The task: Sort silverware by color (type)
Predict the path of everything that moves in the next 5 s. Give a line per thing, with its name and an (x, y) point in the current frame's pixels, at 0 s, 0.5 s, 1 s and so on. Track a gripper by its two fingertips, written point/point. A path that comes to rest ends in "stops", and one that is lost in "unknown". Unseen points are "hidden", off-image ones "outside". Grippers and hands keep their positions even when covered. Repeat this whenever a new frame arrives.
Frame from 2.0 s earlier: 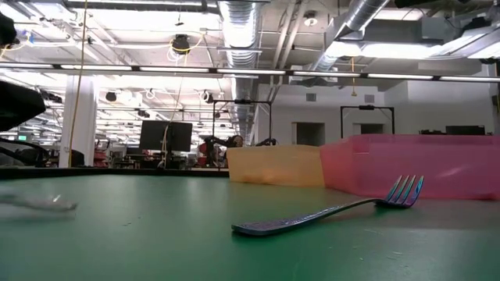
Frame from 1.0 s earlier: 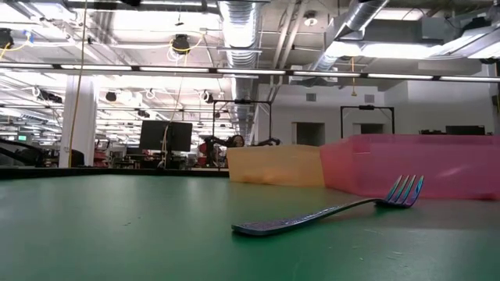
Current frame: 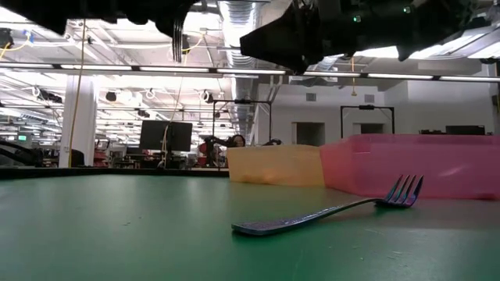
silver fork: (178, 33) (177, 33) (202, 40) (226, 46) (229, 49) (232, 52) (238, 62) (264, 69) hidden hidden hidden
robot's left gripper: outside outside (217, 19)/(217, 19) (246, 30)/(246, 30) (245, 27)/(245, 27) (246, 40)/(246, 37) (239, 64)/(241, 59) (206, 77)/(207, 75) (201, 86)/(202, 83) (203, 83)/(204, 79) (203, 83)/(204, 80)
robot's right gripper: (241, 45)/(242, 52) (232, 17)/(235, 25) (227, 2)/(231, 16) (226, 4)/(231, 18) (228, 18)/(229, 22) (229, 29)/(230, 30) (229, 53)/(230, 54) (258, 80)/(259, 81) (360, 89)/(361, 89) (382, 141)/(383, 141) (394, 164)/(395, 163)

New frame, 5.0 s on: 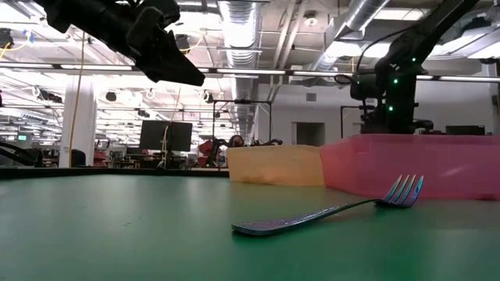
robot's left gripper: (203, 83)/(204, 80) (203, 83)/(204, 80) (202, 84)/(203, 81) (202, 84)/(205, 78) (218, 1)/outside outside outside (325, 45)/(341, 24) (340, 126)/(361, 106) (340, 152)/(358, 143) (333, 200)/(354, 195)
robot's right gripper: (394, 164)/(395, 163) (396, 175)/(400, 173) (394, 174)/(399, 173) (366, 116)/(370, 117) (357, 52)/(358, 57) (354, 26)/(353, 33) (356, 15)/(354, 23) (356, 15)/(354, 23) (355, 13)/(353, 22) (350, 17)/(350, 25) (342, 14)/(342, 23)

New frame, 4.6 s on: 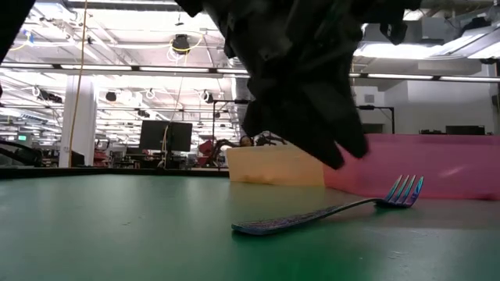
iridescent fork: (331, 211) (335, 210) (338, 209) (340, 208) (342, 208) (337, 207) (307, 201) (259, 183) (218, 145) (178, 106) (195, 41)
robot's left gripper: (341, 162)/(361, 153) (332, 195)/(353, 190) (337, 189)/(356, 186) (355, 175)/(375, 172) (373, 174)/(400, 170) (369, 207)/(397, 202) (360, 212)/(362, 212) (281, 191)/(281, 191) (244, 164)/(244, 164) (222, 94)/(222, 94) (223, 5)/(223, 5)
robot's right gripper: (349, 14)/(349, 22) (340, 18)/(340, 26) (338, 22)/(338, 30) (338, 23)/(337, 30) (337, 22)/(336, 28) (338, 22)/(336, 28) (337, 24)/(335, 29) (337, 23)/(335, 28) (337, 23)/(335, 29) (337, 24)/(335, 29) outside

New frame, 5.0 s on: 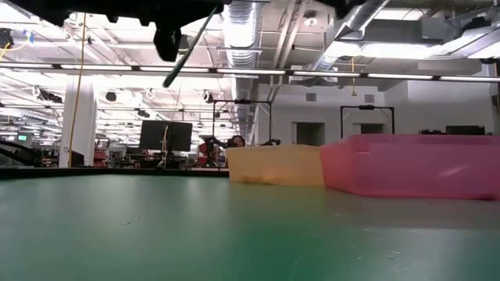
iridescent fork: (195, 41) (211, 45) (224, 49) (225, 52) (225, 51) (225, 50) (224, 49) (235, 51) (272, 61) (353, 84) (397, 107)
robot's left gripper: (223, 5)/(223, 5) (234, 1)/(234, 1) (237, 24)/(237, 24) (235, 37)/(235, 37) (235, 26)/(235, 26) (234, 24)/(234, 24) (234, 24)/(234, 24) (234, 30)/(234, 29) (229, 40)/(234, 34) (228, 55)/(233, 50) (225, 71)/(230, 65)
robot's right gripper: outside (264, 8)/(265, 14) (244, 11)/(251, 24) (234, 9)/(247, 22) (236, 11)/(248, 25) (234, 3)/(244, 16) (237, 13)/(239, 16) (238, 20)/(239, 21) (271, 27)/(271, 27) (330, 55)/(330, 55) (361, 89)/(361, 89)

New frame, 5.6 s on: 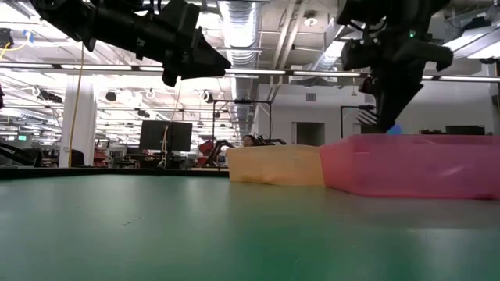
iridescent fork: (406, 137) (398, 147) hidden hidden hidden hidden hidden hidden hidden hidden hidden
robot's left gripper: (225, 72)/(230, 66) (225, 72)/(230, 66) (225, 72)/(230, 66) (225, 72)/(230, 66) (198, 11)/(201, 1) outside outside (160, 28)/(157, 16) (149, 58)/(147, 47) (147, 61)/(146, 51) (147, 87)/(147, 79)
robot's right gripper: (380, 131)/(380, 131) (370, 147)/(370, 147) (369, 160)/(369, 160) (361, 155)/(359, 156) (328, 31)/(325, 36) outside outside (402, 27)/(399, 34) (385, 72)/(383, 77) (383, 77)/(382, 80) (383, 83)/(382, 87)

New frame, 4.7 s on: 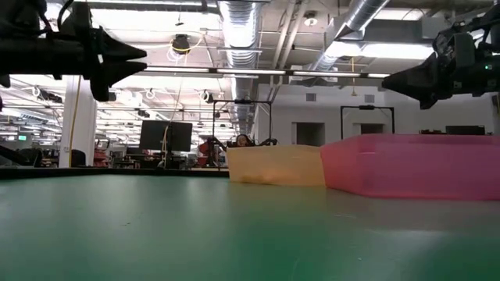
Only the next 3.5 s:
robot's left gripper: (147, 65)/(147, 56) (142, 109)/(143, 102) stops

